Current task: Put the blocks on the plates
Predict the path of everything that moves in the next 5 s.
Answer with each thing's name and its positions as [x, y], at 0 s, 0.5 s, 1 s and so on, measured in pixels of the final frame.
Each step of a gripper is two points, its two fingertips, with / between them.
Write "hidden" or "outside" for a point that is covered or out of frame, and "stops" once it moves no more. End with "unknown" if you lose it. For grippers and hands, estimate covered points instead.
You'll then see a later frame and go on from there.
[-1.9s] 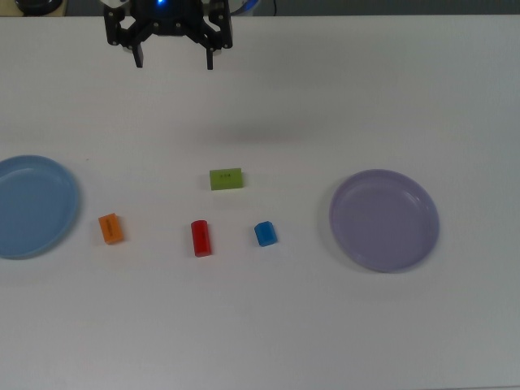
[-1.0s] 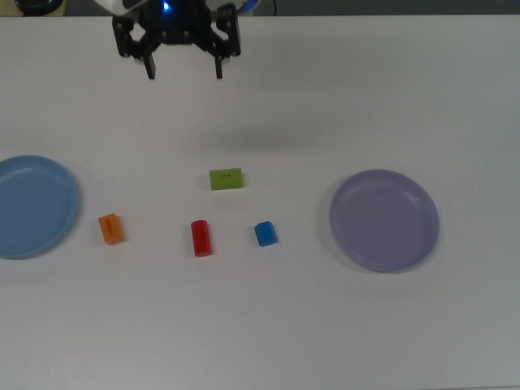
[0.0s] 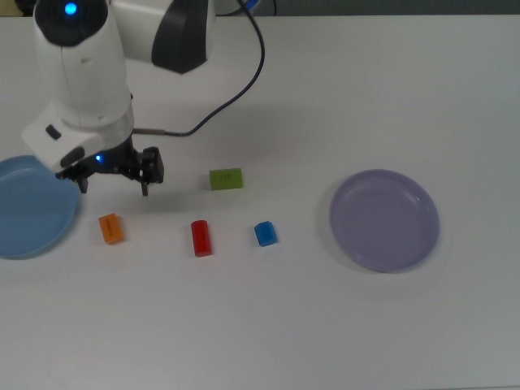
orange block: [111, 229] [111, 229] [111, 229] [110, 229] [107, 228] [58, 207] [25, 192] [28, 195] [34, 196] stops
gripper: [88, 189]/[144, 192] [94, 220]/[146, 221] [83, 228]/[134, 231] [96, 234]/[124, 235] [99, 234]/[117, 234] [64, 214]/[84, 216] [9, 192]/[28, 196] [6, 192]/[30, 197] [24, 185]/[76, 193] [137, 172]/[183, 187] [186, 155]/[222, 183]

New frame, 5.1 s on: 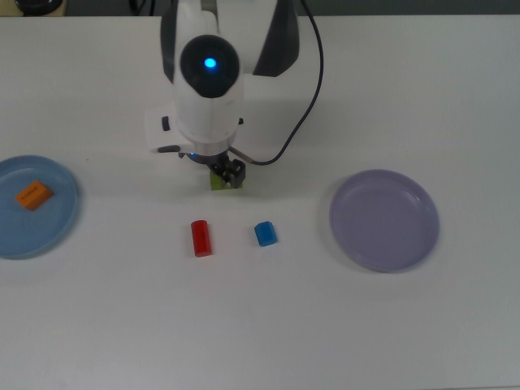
green block: [226, 179] [226, 179] [226, 179] [226, 179] [212, 179] [128, 181] [32, 202] [30, 228] stops
gripper: [185, 156]/[223, 183] [185, 167]/[232, 172] [195, 170]/[240, 166] [206, 178]/[249, 174] [212, 182]/[243, 179] [105, 179]/[141, 185] [18, 199]/[50, 211] [12, 206]/[55, 221] [115, 220]/[165, 226] [184, 228]/[230, 229] [188, 232]/[218, 233]

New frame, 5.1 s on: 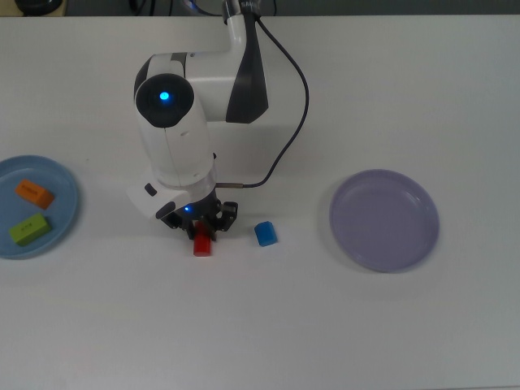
red cylinder block: [202, 238] [216, 238] [319, 225] [363, 227] [359, 232] [353, 233] stops
blue block: [266, 234] [266, 234] [266, 234] [266, 234] [266, 234] [266, 234] [266, 234] [263, 235] [299, 228] [363, 207] [362, 200]
gripper: [192, 235]/[214, 236] [206, 237]/[224, 238] [312, 222]/[330, 220] [353, 226]/[370, 222] [342, 220]/[376, 214] [276, 205]/[326, 204] [245, 221]/[289, 222] [250, 234]/[275, 234] [285, 230]/[305, 229] [363, 205]/[382, 201] [351, 193]/[378, 186]

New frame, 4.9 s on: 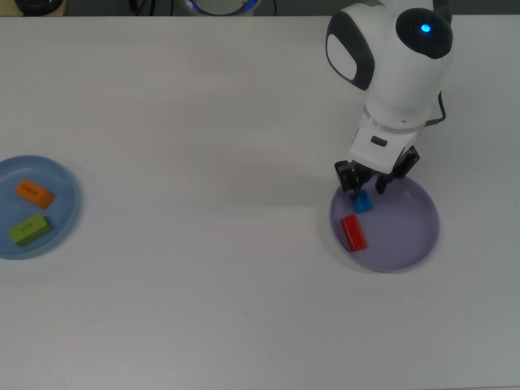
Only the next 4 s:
gripper: [355, 197]/[378, 191] [323, 168]/[372, 163] [200, 125]/[256, 138] [179, 54]/[239, 66] [167, 53]/[225, 63] [167, 54]/[225, 63] [167, 55]/[225, 64] [168, 58]/[225, 68] [168, 61]/[226, 71]

